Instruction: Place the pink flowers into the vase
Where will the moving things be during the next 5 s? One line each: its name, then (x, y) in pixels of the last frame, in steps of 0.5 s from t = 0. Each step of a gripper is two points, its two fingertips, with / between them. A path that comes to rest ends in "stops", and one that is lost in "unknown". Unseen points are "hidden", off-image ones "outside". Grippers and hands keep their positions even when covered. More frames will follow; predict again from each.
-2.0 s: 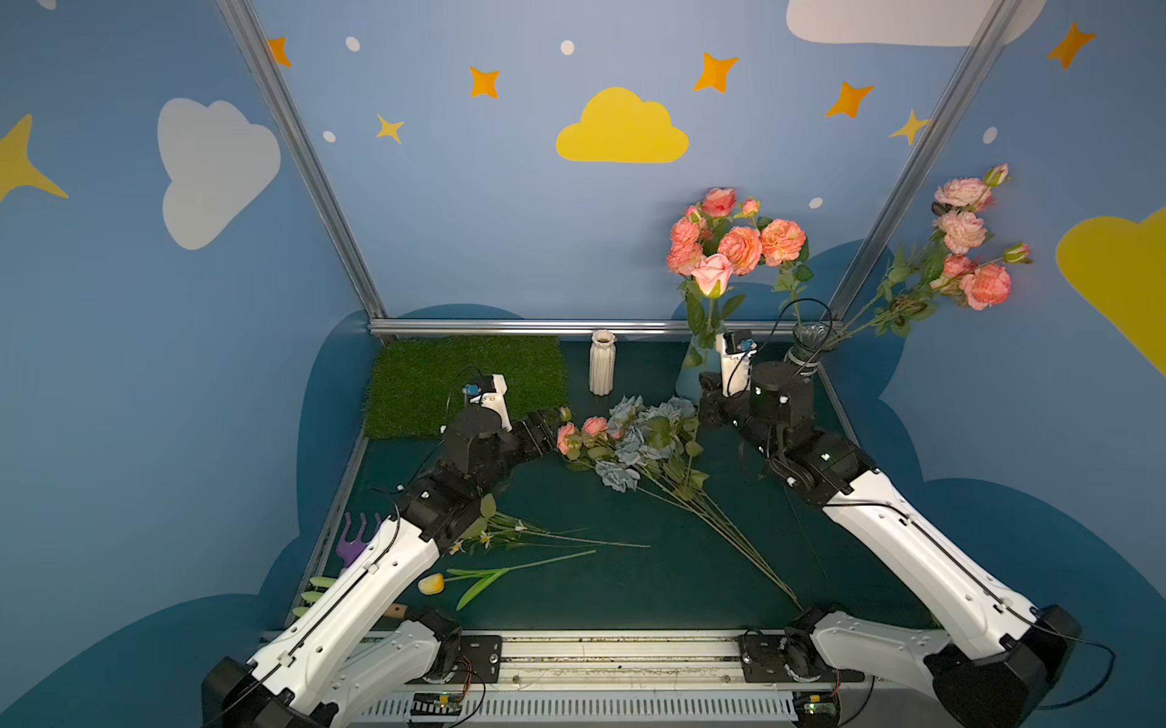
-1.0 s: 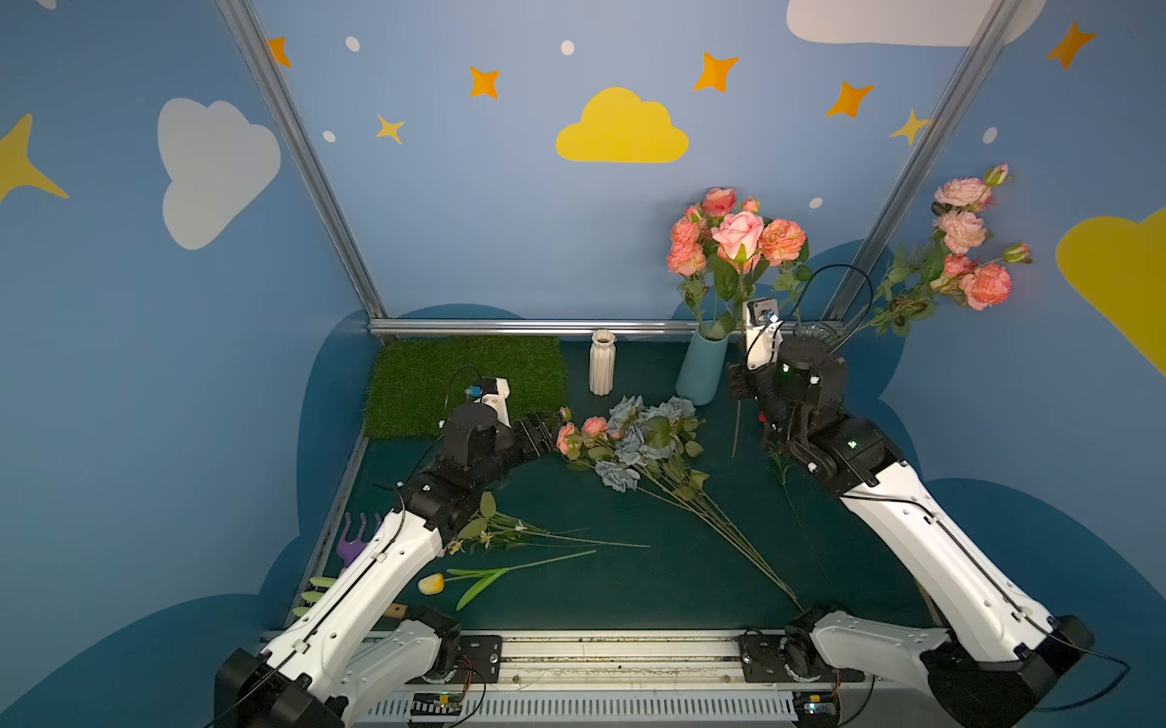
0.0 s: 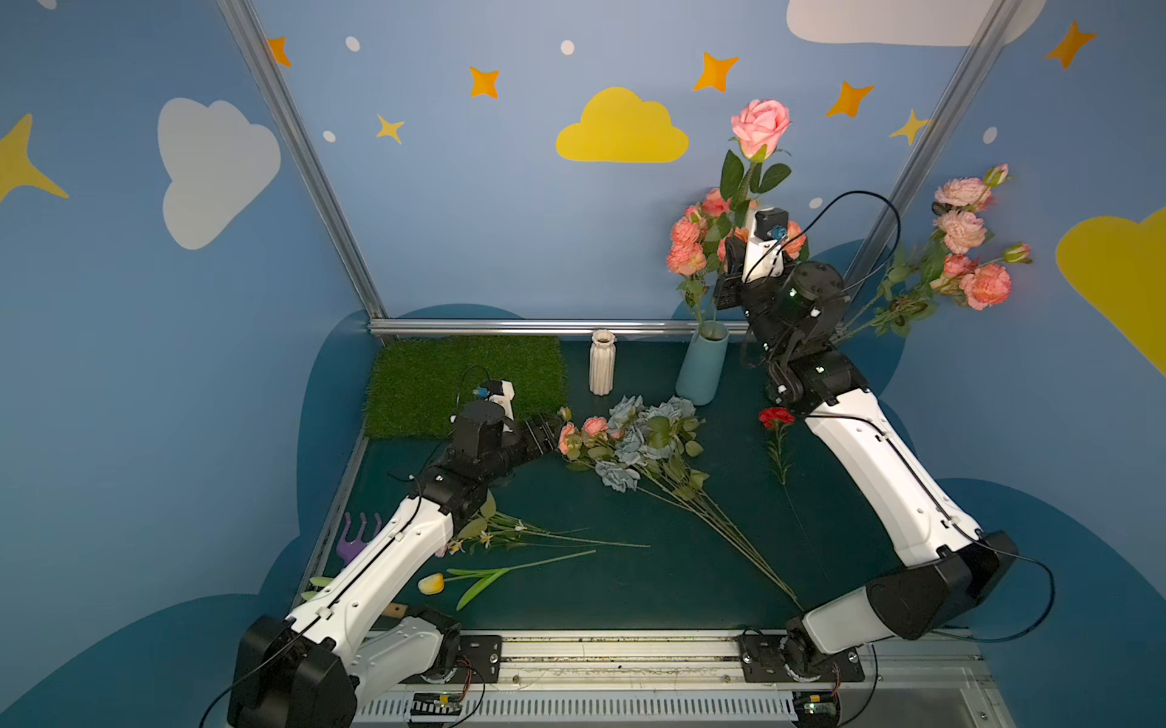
pink rose with long stem: (740, 206) (678, 202) (681, 206) (695, 203) (707, 203) (715, 226) (723, 255) (720, 274) stops
left gripper: (559, 424)/(561, 440) (559, 424)/(561, 440) (559, 424)/(561, 440) (559, 424)/(561, 440) (561, 424)/(563, 440) (561, 425)/(563, 441) (561, 426)/(563, 442) (562, 426)/(563, 442) (567, 428)/(569, 444) (589, 442)/(589, 459) (593, 456)/(591, 474)
right gripper: (727, 244)/(734, 246) (678, 253)/(685, 253) (683, 255)/(691, 255) (694, 250)/(701, 250) (702, 251)/(709, 251) (708, 265)/(716, 265) (715, 282)/(722, 282) (714, 298)/(723, 296) (719, 315)/(733, 304) (717, 368)/(728, 354) (715, 438)/(725, 422)

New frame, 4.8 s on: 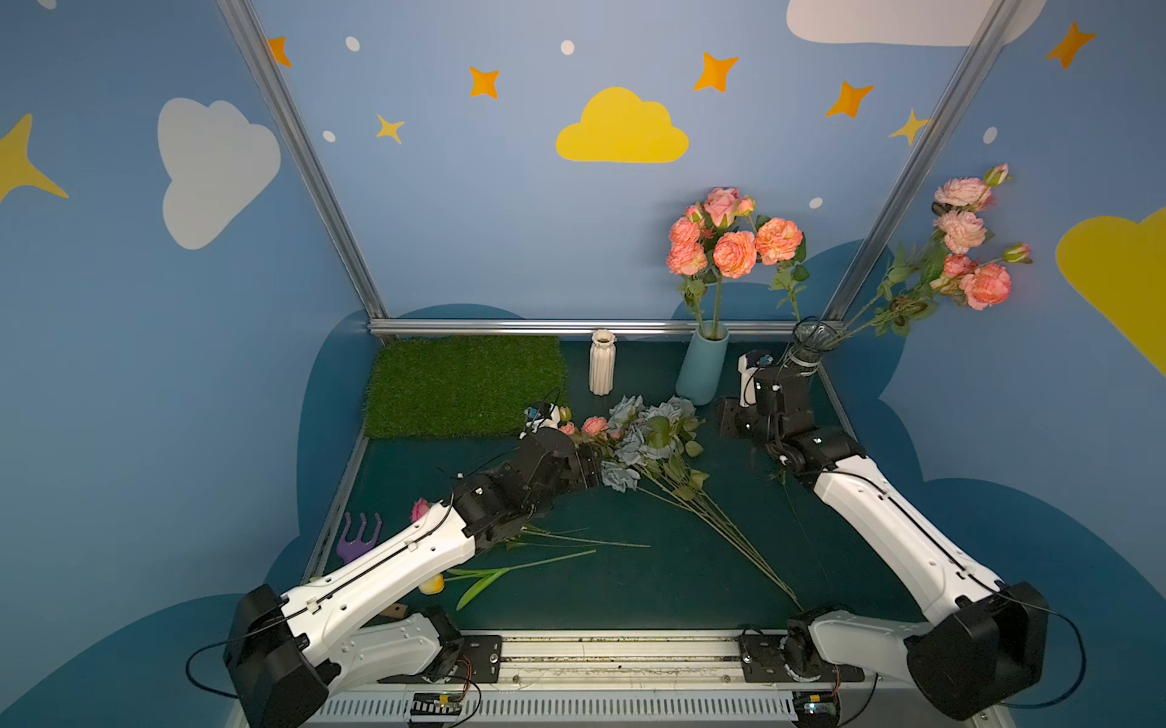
blue-grey flower bunch: (670, 466) (670, 466) (670, 466) (670, 466) (666, 462) (660, 457) (627, 455) (577, 456) (527, 457) (500, 468) (489, 488)
left gripper: (603, 459)/(601, 477) (577, 451)/(575, 469) (571, 447)/(569, 465) (572, 444)/(570, 463) (568, 445)/(567, 463) (563, 446)/(563, 464) (552, 443)/(552, 461) (537, 438)/(538, 456) (522, 433)/(523, 451) stops
right gripper: (716, 419)/(725, 402) (714, 467)/(724, 451) (703, 488)/(713, 474) (692, 493)/(705, 480) (683, 491)/(693, 482) (673, 489)/(681, 483) (641, 488)/(648, 484) (595, 489)/(601, 484) (549, 489)/(554, 484) (527, 497)/(536, 491) (522, 511)/(537, 502)

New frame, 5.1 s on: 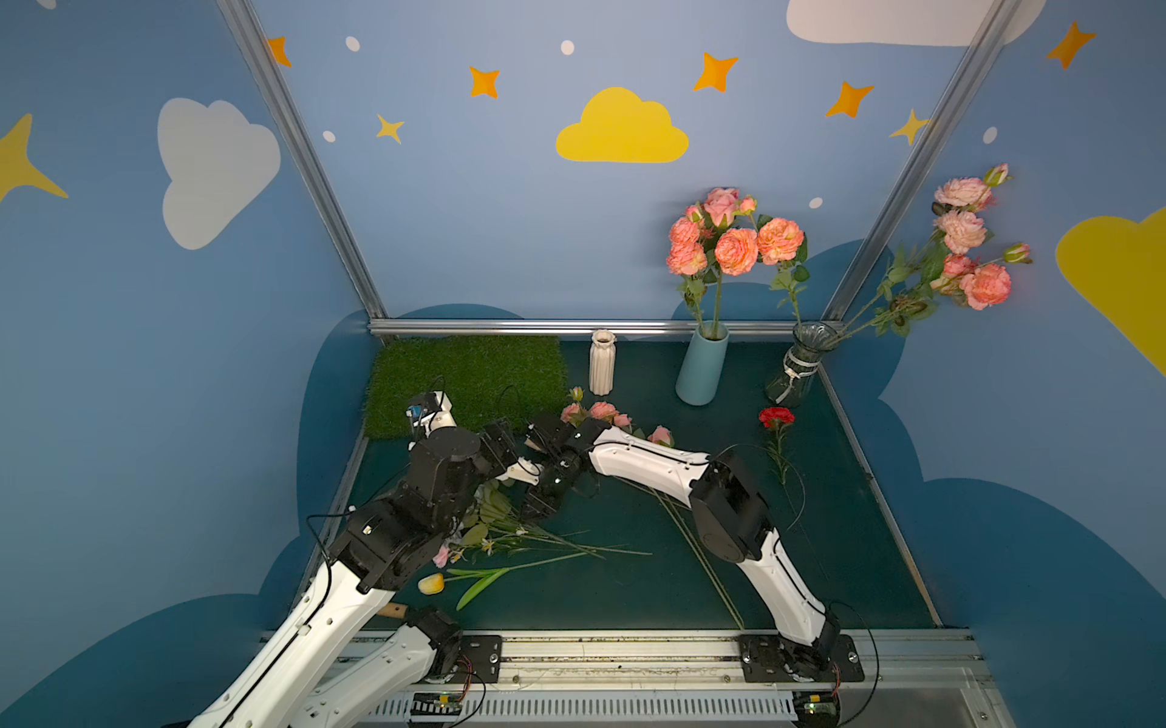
pink multi-bloom flower stem: (634, 470) (634, 470) (634, 470) (634, 470) (634, 470) (634, 470) (634, 470) (634, 466) (635, 462) (636, 458) (612, 412)
left gripper: (519, 433)/(521, 451) (499, 448)/(499, 467) (479, 462)/(477, 482) (571, 443)/(575, 459) (629, 441)/(639, 457) (635, 455)/(649, 470) (639, 466)/(647, 477) (641, 467)/(648, 477) (643, 466)/(649, 474) (645, 464)/(650, 472) (625, 427)/(630, 435)
right gripper: (521, 513)/(537, 504) (588, 499)/(600, 485) (656, 484)/(663, 466) (700, 478)/(707, 460) (695, 479)/(703, 460) (696, 477)/(703, 459) (697, 477)/(705, 459) (699, 476)/(706, 458) (700, 475)/(707, 456) (701, 473)/(708, 455) (696, 465)/(702, 447)

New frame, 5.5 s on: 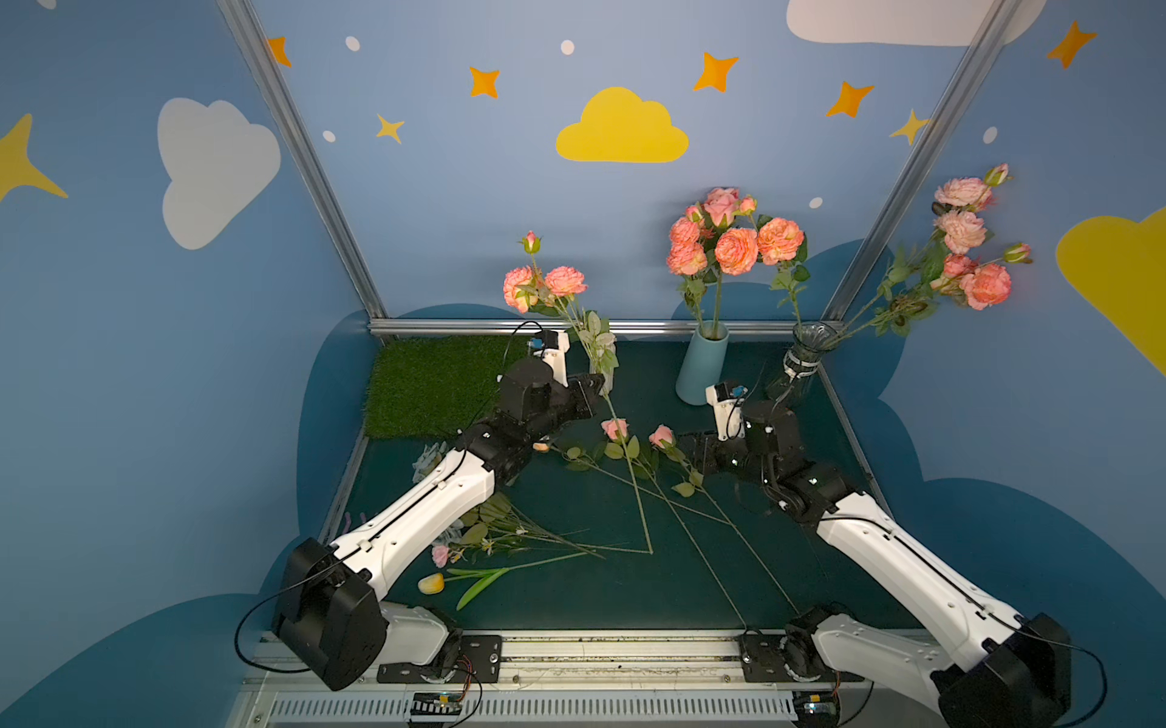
pink multi-bloom flower stem: (583, 355) (602, 372) (613, 381) (610, 379) (609, 380) (608, 359) (621, 250) (617, 155) (616, 131) (615, 150) (614, 181)
left gripper: (601, 380)/(605, 389) (615, 397)/(616, 405) (622, 407)/(622, 414) (620, 406)/(620, 413) (619, 406)/(619, 413) (612, 407)/(614, 424) (577, 411)/(578, 432) (573, 438)/(573, 456) (566, 435)/(568, 454) (570, 411)/(571, 429) (577, 381)/(578, 400)
right gripper: (689, 455)/(694, 437) (652, 437)/(659, 422) (628, 425)/(635, 412) (623, 423)/(630, 412) (621, 420)/(623, 415) (619, 405)/(621, 400) (621, 318)/(625, 313) (612, 241)/(618, 237) (612, 216)/(618, 212) (611, 228)/(617, 224) (610, 249)/(615, 246)

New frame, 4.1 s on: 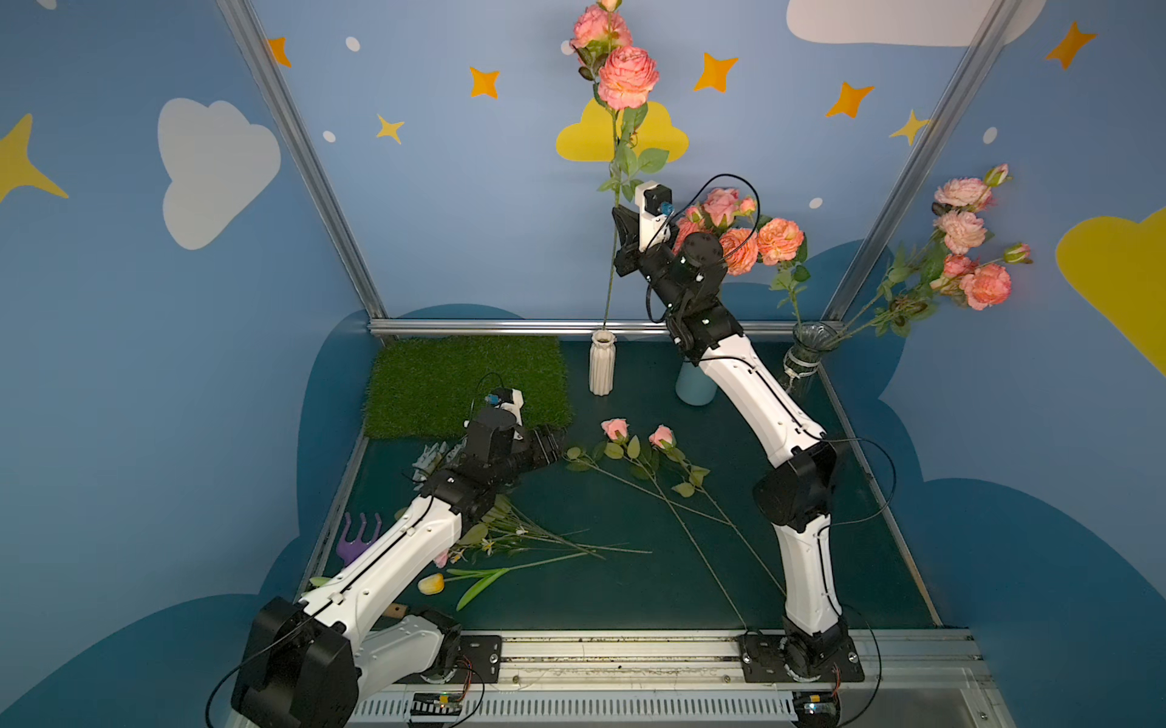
pink multi-bloom flower stem: (616, 126) (615, 157) (613, 187) (612, 218) (609, 220) (607, 222) (610, 222) (613, 222) (608, 220) (610, 219) (625, 224)
left gripper: (565, 435)/(567, 453) (571, 405)/(573, 423) (578, 376)/(579, 394) (585, 346)/(585, 364) (593, 340)/(589, 358) (601, 335)/(594, 351) (601, 335)/(594, 351) (601, 335)/(594, 351) (602, 337)/(595, 354) (603, 340)/(598, 359) (604, 348)/(599, 366)
right gripper: (612, 211)/(618, 207) (611, 232)/(616, 229) (610, 254)/(615, 250) (609, 275)/(614, 271) (606, 276)/(611, 272) (603, 277)/(609, 273) (598, 283)/(615, 276) (598, 293)/(619, 285) (614, 313)/(634, 306) (635, 354)/(651, 345) (655, 401)/(669, 390)

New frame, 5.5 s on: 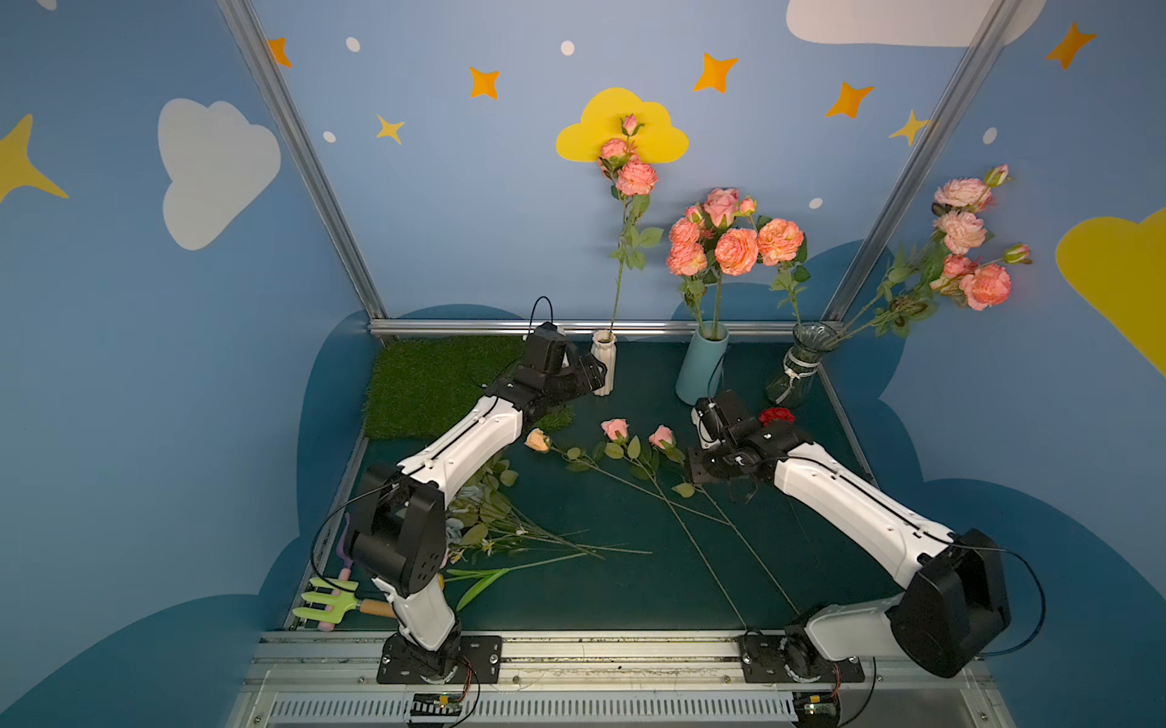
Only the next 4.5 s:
pink rose with long stem: (658, 495) (658, 495) (658, 495) (658, 495) (656, 493) (647, 459) (650, 422) (650, 349) (650, 242) (629, 197)
left gripper: (607, 368)/(601, 386) (602, 386)/(598, 405) (598, 404)/(595, 423) (594, 422)/(592, 442) (590, 426)/(588, 446) (585, 426)/(585, 446) (567, 424)/(567, 444) stops
right gripper: (685, 468)/(696, 455) (675, 476)/(687, 464) (666, 485)/(678, 473) (656, 493)/(669, 482) (654, 497)/(661, 493) (656, 468)/(663, 464) (656, 437)/(663, 433) (652, 373)/(659, 371) (647, 278)/(654, 275) (623, 231)/(630, 229)

